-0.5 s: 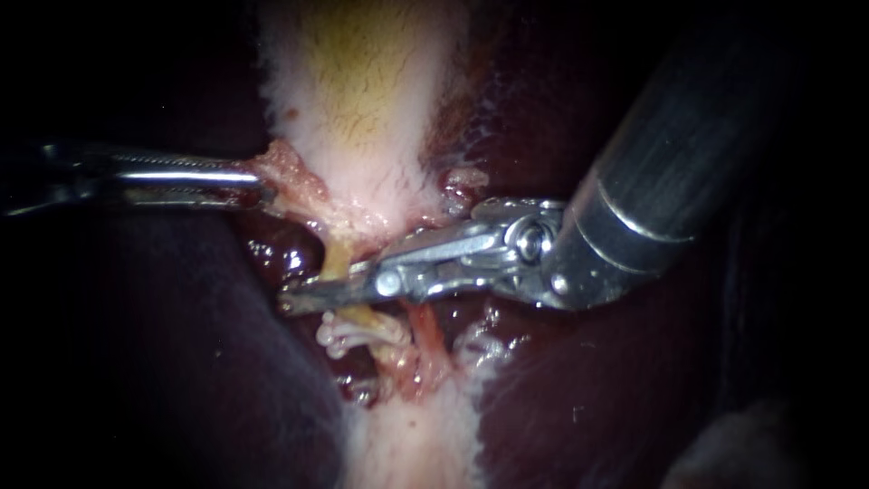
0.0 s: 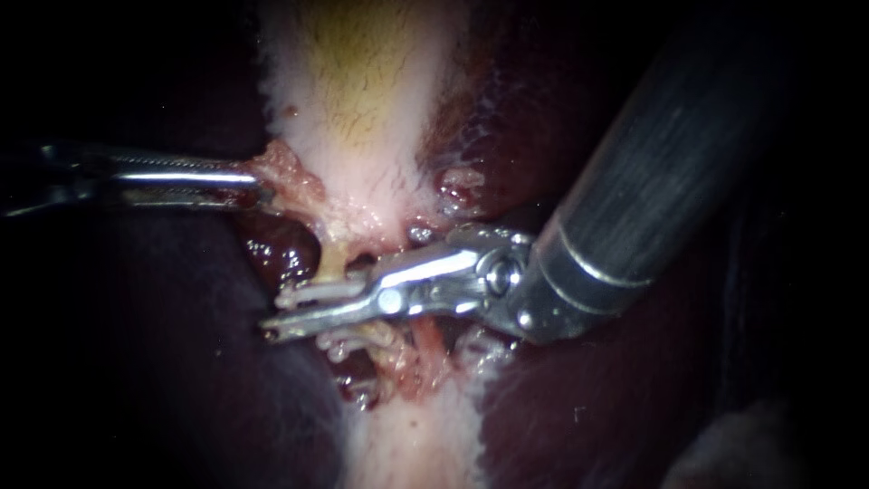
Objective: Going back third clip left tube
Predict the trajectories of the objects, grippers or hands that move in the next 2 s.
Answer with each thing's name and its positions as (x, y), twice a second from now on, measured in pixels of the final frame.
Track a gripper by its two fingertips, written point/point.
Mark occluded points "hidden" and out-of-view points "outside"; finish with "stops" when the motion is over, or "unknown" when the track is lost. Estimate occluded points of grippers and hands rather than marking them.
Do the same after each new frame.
white surgical clip: (320, 292) (340, 271) (348, 261) (348, 261) (360, 260)
yellowish duct tube: (345, 296) (357, 284) (363, 280) (365, 280) (375, 279)
left gripper: (274, 174)/(273, 200) (274, 175)/(274, 200) (274, 175)/(274, 200) (277, 175)/(277, 200) (295, 174)/(295, 199)
right gripper: (285, 285)/(262, 330) (319, 259)/(299, 310) (375, 247)/(363, 307) (490, 231)/(492, 306) (522, 224)/(527, 303)

